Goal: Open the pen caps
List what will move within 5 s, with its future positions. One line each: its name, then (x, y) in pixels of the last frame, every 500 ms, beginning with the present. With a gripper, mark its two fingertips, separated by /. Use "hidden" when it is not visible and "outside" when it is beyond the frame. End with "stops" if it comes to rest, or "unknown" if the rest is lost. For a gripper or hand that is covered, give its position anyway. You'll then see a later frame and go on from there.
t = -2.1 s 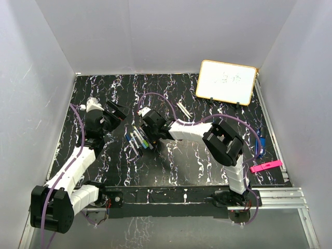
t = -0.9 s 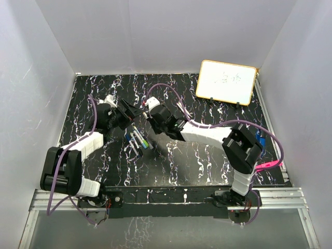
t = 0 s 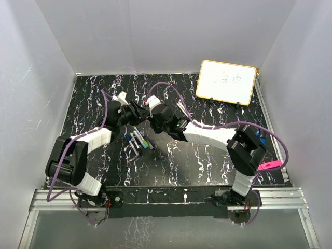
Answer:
white pen with yellow tip: (150, 118) (150, 118) (150, 118) (151, 117) (151, 114) (151, 113) (151, 110) (138, 101) (135, 103) (148, 109) (159, 115)
robot's left gripper: (148, 116)/(152, 113) (150, 115)/(150, 115) (151, 116)/(151, 115) (151, 115)/(151, 114) (151, 113)/(151, 112) (149, 113)/(150, 112) (152, 107)/(152, 107) (126, 92)/(127, 91) (131, 95)/(132, 94) (149, 104)/(150, 103) (158, 110)/(159, 109)
robot's right gripper: (152, 126)/(153, 125) (150, 126)/(156, 122) (149, 125)/(157, 121) (151, 126)/(157, 122) (153, 127)/(155, 126) (153, 127)/(156, 126) (155, 123)/(157, 121) (163, 132)/(166, 130) (173, 126)/(175, 125) (180, 128)/(183, 127) (182, 131)/(184, 130)

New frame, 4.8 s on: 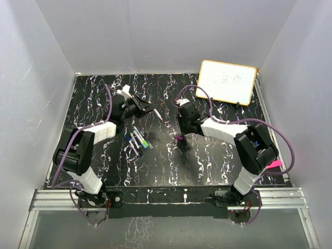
white pen with yellow tip: (157, 113) (161, 118) (163, 118) (167, 118) (170, 120) (177, 116) stops
robot's left gripper: (155, 107)/(156, 106) (160, 113)/(161, 112) (163, 114)/(164, 113) (167, 114)/(168, 113) (170, 116)/(171, 115) (171, 116)/(174, 111) (159, 106)/(164, 99) (131, 111)/(140, 102) (123, 117)/(132, 107) (122, 117)/(132, 107) (119, 117)/(128, 106)
robot's right gripper: (182, 130)/(184, 130) (182, 131)/(185, 131) (182, 133)/(185, 132) (185, 129)/(189, 128) (188, 121)/(193, 120) (188, 121)/(192, 120) (180, 127)/(187, 125) (155, 138)/(162, 134) (150, 144)/(156, 139) (149, 147)/(155, 142) (149, 147)/(153, 143)

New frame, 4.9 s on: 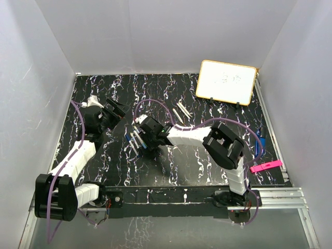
dark purple pen: hidden hidden hidden (154, 130) (155, 126) (154, 124) (154, 123) (154, 123) (154, 122) (154, 120) (156, 114)
robot's left gripper: (120, 117)/(129, 106) (118, 117)/(127, 106) (126, 118)/(134, 108) (140, 122)/(145, 113) (151, 121)/(155, 115) (155, 118)/(155, 117) (155, 118)/(156, 117) (156, 118)/(157, 117) (157, 118)/(157, 117) (156, 116)/(156, 116) (156, 106)/(156, 105)
robot's right gripper: (149, 147)/(153, 143) (151, 146)/(153, 144) (158, 140)/(160, 139) (158, 132)/(160, 131) (157, 131)/(159, 129) (156, 131)/(159, 129) (154, 132)/(163, 127) (152, 132)/(160, 128) (155, 130)/(157, 129) (154, 129)/(157, 128) (155, 121)/(157, 120)

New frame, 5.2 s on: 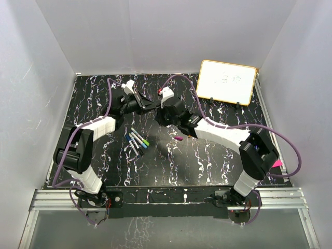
dark purple pen: (157, 110) (139, 100) (151, 110) (162, 121) (168, 120) (169, 121) (175, 116) stops
robot's left gripper: (157, 105)/(157, 104) (139, 93)/(139, 92) (151, 104)/(152, 104) (163, 117)/(164, 117) (169, 116)/(170, 115) (170, 117)/(171, 115) (170, 118)/(171, 115) (165, 101)/(168, 98) (154, 106)/(160, 101) (138, 111)/(148, 102) (121, 114)/(130, 104)
robot's right gripper: (156, 120)/(158, 119) (164, 131)/(166, 130) (180, 131)/(182, 131) (183, 133)/(186, 133) (185, 135)/(187, 134) (185, 135)/(188, 134) (185, 135)/(188, 134) (185, 136)/(187, 135) (184, 136)/(188, 135) (175, 135)/(183, 133) (153, 139)/(160, 134)

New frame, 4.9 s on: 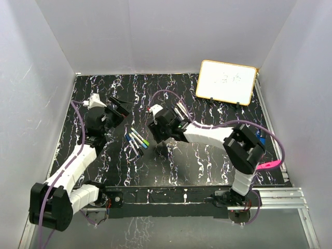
white pen with green tip: (139, 136) (139, 136) (139, 136) (139, 136) (140, 135) (142, 133) (145, 120) (145, 116) stops
robot's left gripper: (123, 114)/(133, 103) (115, 116)/(124, 105) (113, 117)/(122, 106) (113, 118)/(122, 106) (113, 119)/(121, 107) (116, 118)/(124, 106) (129, 119)/(135, 109) (140, 119)/(146, 111) (146, 118)/(149, 115) (148, 118)/(148, 117) (149, 118)/(149, 117)
robot's right gripper: (155, 138)/(162, 133) (147, 140)/(153, 135) (145, 142)/(151, 137) (144, 144)/(150, 139) (146, 143)/(149, 140) (148, 141)/(150, 139) (151, 130)/(154, 128) (151, 128)/(154, 127) (151, 127)/(153, 126) (148, 129)/(156, 124) (147, 129)/(156, 123)

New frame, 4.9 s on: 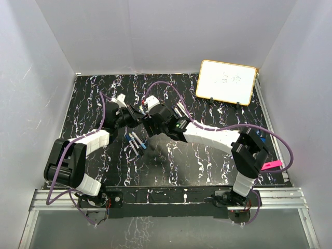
white pen with green tip: (145, 114) (146, 115) (147, 114) (151, 114) (151, 108) (149, 102) (161, 109) (169, 115) (175, 115) stops
robot's left gripper: (148, 118)/(149, 117) (151, 119)/(151, 118) (151, 119)/(152, 118) (152, 117)/(153, 116) (143, 101)/(144, 100) (153, 103)/(154, 103) (167, 111)/(167, 111) (172, 115)/(172, 115) (172, 116)/(173, 114) (168, 112)/(171, 109) (156, 106)/(160, 102)
robot's right gripper: (147, 129)/(157, 123) (148, 131)/(156, 126) (151, 129)/(153, 128) (153, 128)/(155, 127) (163, 137)/(165, 135) (176, 126)/(178, 126) (185, 123)/(187, 122) (186, 125)/(188, 124) (185, 126)/(188, 126) (182, 136)/(184, 135) (181, 140)/(184, 139)

